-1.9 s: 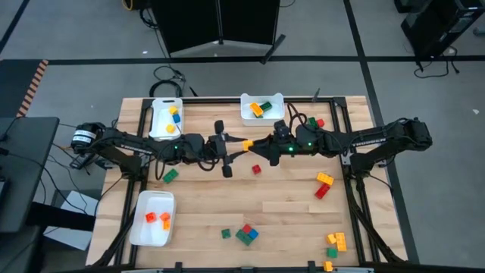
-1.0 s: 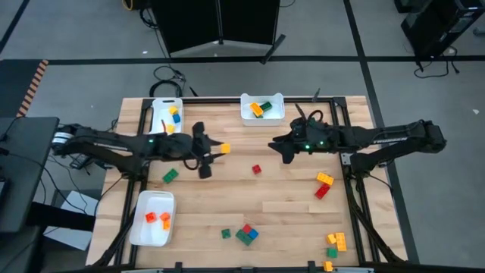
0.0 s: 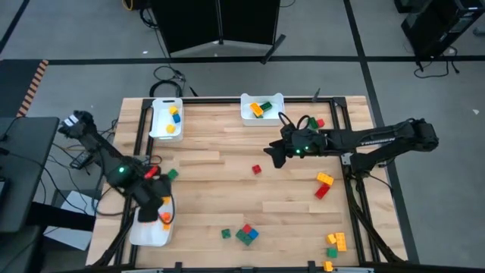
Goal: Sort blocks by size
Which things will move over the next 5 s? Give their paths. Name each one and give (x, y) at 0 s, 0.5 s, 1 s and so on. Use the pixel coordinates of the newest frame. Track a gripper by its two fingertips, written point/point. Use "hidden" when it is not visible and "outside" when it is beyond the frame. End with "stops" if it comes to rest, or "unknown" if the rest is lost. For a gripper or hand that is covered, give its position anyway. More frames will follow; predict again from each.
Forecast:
small yellow block: (165, 199) hidden hidden hidden hidden hidden hidden (172, 246) stops
white plastic bin: (153, 218) (153, 218) (153, 218) (153, 218) (153, 218) (154, 220) (157, 223) (160, 227) stops
robot's left gripper: (161, 195)/(161, 203) (154, 206)/(153, 214) (152, 218)/(151, 226) (154, 220)/(153, 227) (158, 225)/(157, 233) (158, 222)/(156, 232) (165, 235)/(163, 246) (166, 237)/(163, 247) (156, 222)/(154, 233) (171, 195)/(171, 206) (199, 168)/(200, 179)
robot's right gripper: (264, 150)/(269, 145) (263, 150)/(268, 144) (262, 150)/(268, 144) (262, 150)/(268, 144) (262, 150)/(268, 144) (262, 150)/(268, 144) (262, 149)/(267, 144) (260, 148)/(265, 143) (259, 148)/(265, 143) (260, 150)/(265, 144) (274, 154)/(279, 146)

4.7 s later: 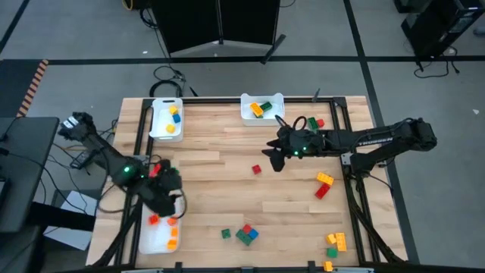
small yellow block: (331, 239) (331, 239) (331, 239) (331, 239) hidden hidden hidden (330, 215) (330, 210) stops
robot's left gripper: (181, 183)/(182, 194) (201, 159)/(202, 170) (206, 157)/(206, 167) (207, 160)/(207, 170) (208, 159)/(208, 170) (210, 158)/(210, 169) stops
robot's right gripper: (262, 152)/(267, 145) (281, 161)/(287, 154) (309, 194)/(317, 190) (337, 220)/(347, 219) (344, 235)/(352, 233) (345, 255)/(353, 253) outside (326, 258)/(326, 258) (343, 246)/(347, 244) (340, 246)/(353, 241) (326, 239)/(338, 232)

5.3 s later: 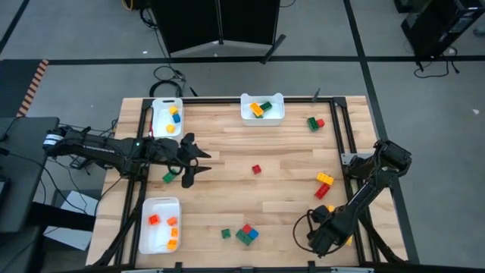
small yellow block: hidden hidden hidden hidden hidden hidden hidden hidden hidden (245, 160) (237, 151)
robot's left gripper: (211, 157)/(211, 168) (211, 157)/(211, 168) (211, 157)/(211, 168) (211, 157)/(211, 168) (211, 158)/(211, 168) (211, 158)/(211, 168) (211, 158)/(211, 168) (211, 157)/(211, 168) (213, 155)/(213, 166) (213, 143)/(215, 154) (221, 139)/(223, 150)
robot's right gripper: (328, 238)/(339, 231) (313, 228)/(324, 222) (301, 209)/(312, 205) (301, 205)/(312, 200) (302, 202)/(309, 194) (303, 202)/(310, 191) (303, 203)/(304, 191) (303, 201)/(304, 196) (282, 188)/(284, 184) (241, 162)/(244, 159) (228, 145)/(230, 143)

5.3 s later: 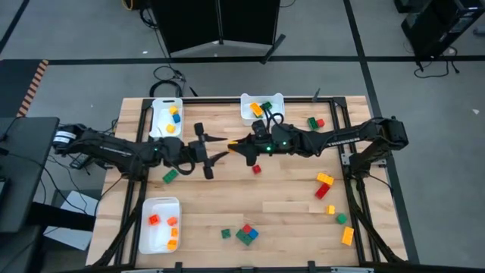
robot's left gripper: (228, 139)/(230, 150) (235, 143)/(237, 155) (240, 146)/(241, 153) (239, 145)/(240, 154) (237, 142)/(239, 150) (214, 140)/(217, 148) (182, 150)/(186, 156) (165, 182)/(172, 185) (156, 206)/(164, 208) (159, 210)/(167, 211) (163, 212)/(171, 213)
robot's right gripper: (228, 146)/(230, 144) (229, 149)/(230, 147) (229, 149)/(231, 147) (229, 149)/(231, 146) (231, 150)/(232, 145) (254, 150)/(258, 144) (268, 158)/(273, 152) (266, 158)/(271, 152) stops

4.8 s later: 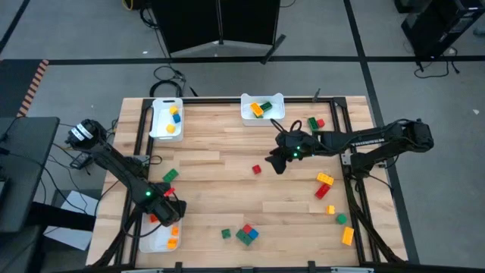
robot's left gripper: (163, 211)/(170, 212) (163, 212)/(171, 213) (159, 212)/(172, 215) (157, 212)/(171, 215) (173, 197)/(182, 209) (200, 169)/(205, 184) (210, 153)/(215, 167) (207, 152)/(208, 167) (204, 144)/(206, 159) stops
robot's right gripper: (265, 160)/(269, 154) (264, 160)/(268, 154) (263, 159)/(267, 153) (263, 159)/(267, 153) (263, 159)/(267, 154) (263, 163)/(268, 157) (261, 159)/(266, 155) (267, 151)/(273, 148) (284, 150)/(291, 147) (300, 143)/(307, 141) (297, 139)/(314, 134)

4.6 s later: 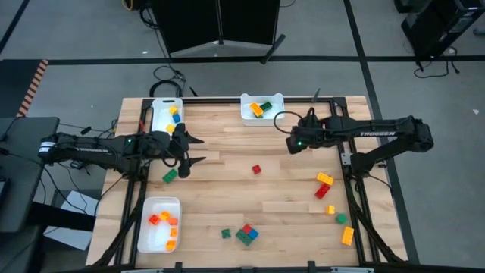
long green block: hidden hidden hidden (312, 124) (312, 124) (312, 124) (313, 127) (313, 128) (300, 120) (280, 109) (272, 108)
robot's right gripper: (300, 142)/(308, 139) (296, 140)/(315, 134) (299, 126)/(316, 121) (305, 121)/(320, 113) (304, 121)/(318, 114) (303, 126)/(313, 120) (307, 129)/(313, 127) (306, 127)/(312, 124) (296, 121)/(302, 118) (271, 105)/(277, 102) (265, 105)/(271, 103)

